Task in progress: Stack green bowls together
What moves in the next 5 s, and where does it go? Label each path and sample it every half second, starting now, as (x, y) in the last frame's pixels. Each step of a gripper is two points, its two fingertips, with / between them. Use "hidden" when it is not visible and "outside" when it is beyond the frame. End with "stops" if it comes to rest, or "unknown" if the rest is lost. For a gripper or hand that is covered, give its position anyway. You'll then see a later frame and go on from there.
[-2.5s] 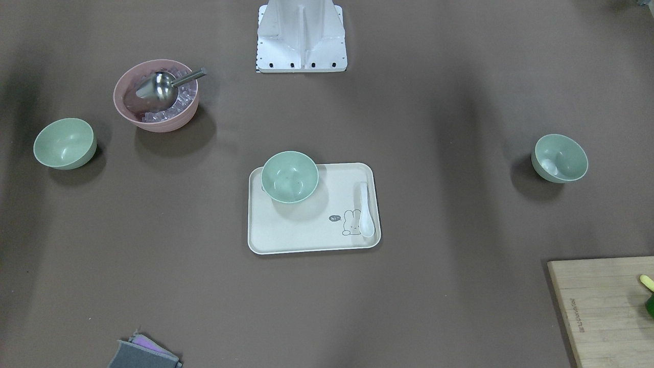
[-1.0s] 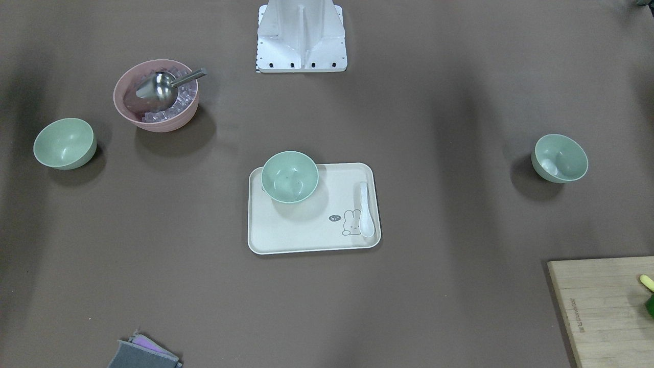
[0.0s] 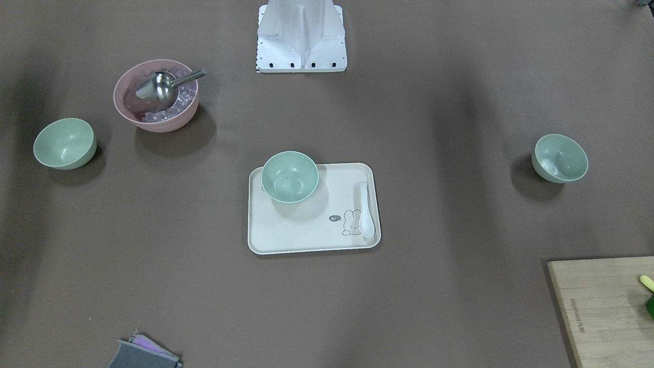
robot's left gripper: outside outside outside outside outside outside outside outside outside/(645, 146) (635, 165)/(601, 162) (630, 174)/(599, 169)

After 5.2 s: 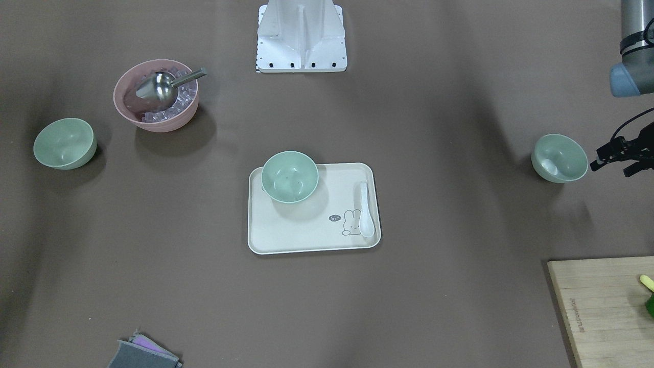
green bowl: (560, 158) (558, 158) (556, 158) (551, 164) (546, 171) (522, 178) (488, 184) (452, 183) (414, 180) (378, 175) (346, 166)
robot's left gripper: (623, 175)/(592, 169) (597, 174)/(567, 166) (582, 172)/(558, 165) (567, 167)/(565, 167) (568, 174)/(567, 174) (534, 190)/(533, 190) (504, 191)/(503, 191) (479, 189)/(478, 189) (426, 183)/(424, 183) (402, 181)/(400, 181) (379, 177)/(377, 176)
robot's right gripper: outside outside outside outside (22, 167)/outside (58, 162)/(16, 168) (41, 142)/(2, 148) (54, 135)/(17, 141) (59, 137)/(28, 143) (51, 144)/(46, 145) (47, 144)/(46, 145)

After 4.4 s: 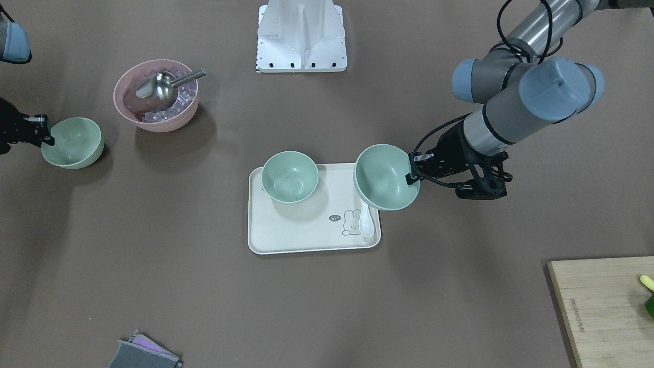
green bowl: (386, 177) (354, 168) (323, 159) (306, 159) (292, 160) (284, 167) (286, 170) (288, 174) stops
green bowl: (73, 143) (71, 145) (69, 148) (68, 150) (68, 152) (71, 154) (98, 162) (126, 170) (162, 173) (215, 170) (267, 166)
robot's left gripper: (408, 182)/(407, 182) (384, 179)/(382, 178) (350, 166)/(348, 166) (316, 164)/(314, 164) (307, 166)/(305, 166) (311, 173)/(307, 172) (328, 181)/(298, 177) (360, 186)/(325, 183) (421, 192)/(386, 187) (451, 196)/(416, 190) (451, 196)/(417, 190)
robot's right gripper: (53, 143)/(43, 145) (50, 144)/(48, 145) (41, 149)/(39, 150) (40, 154)/(38, 154) (40, 155)/(39, 155) (41, 156)/(39, 156) (42, 160)/(40, 161) (46, 175)/(44, 176) (152, 175)/(150, 175) (233, 169)/(231, 170) (253, 169)/(252, 170)

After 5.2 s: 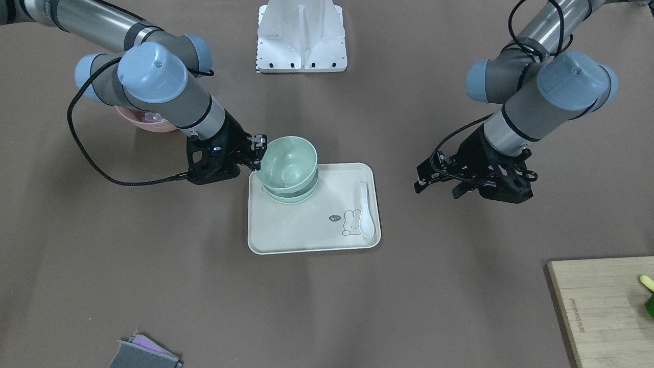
robot's left gripper: (451, 196)/(416, 190) (451, 196)/(417, 191) (451, 196)/(417, 190) (512, 211)/(475, 209) (653, 217)/(606, 216) outside outside outside outside stops
robot's right gripper: (257, 167)/(255, 167) (259, 165)/(257, 166) (265, 166)/(238, 172) (215, 186)/(176, 190) (79, 222)/(31, 226) outside outside outside stops

